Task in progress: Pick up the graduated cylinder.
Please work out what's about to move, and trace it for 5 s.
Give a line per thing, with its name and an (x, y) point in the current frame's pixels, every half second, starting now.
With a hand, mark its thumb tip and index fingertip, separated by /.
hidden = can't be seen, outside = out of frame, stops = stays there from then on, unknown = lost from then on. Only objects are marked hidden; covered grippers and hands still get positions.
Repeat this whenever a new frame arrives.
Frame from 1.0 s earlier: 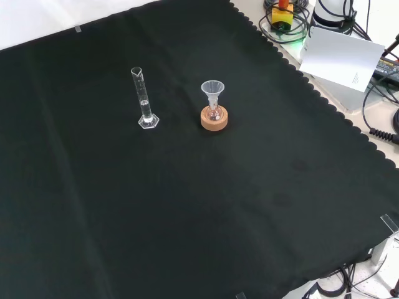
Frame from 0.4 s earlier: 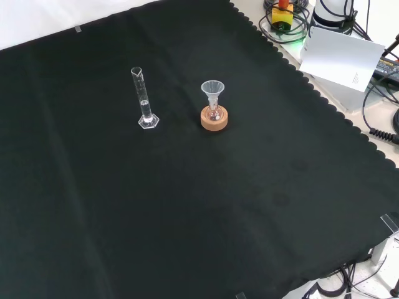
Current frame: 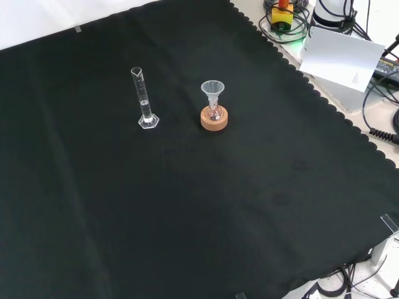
robot hand: outside outside outside outside outside (155, 43)/(116, 35) (159, 61)/(122, 56) (159, 68)/(122, 62) (157, 73)/(119, 67) (154, 77)/(119, 73) (155, 82)/(121, 81)

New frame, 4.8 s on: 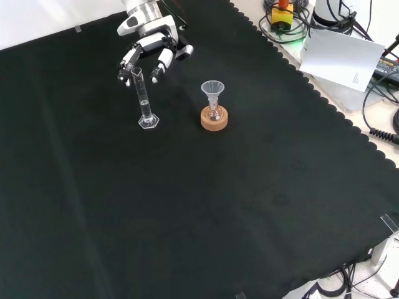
robot hand: (154, 80)/(121, 78) (156, 86)/(121, 84) (157, 90)/(121, 89) (156, 94)/(120, 94) (155, 97)/(122, 98) (154, 98)/(125, 100) (154, 98)/(126, 99) (153, 97)/(126, 99) (153, 99)/(127, 100) (152, 98)/(132, 100) (151, 96)/(132, 97)

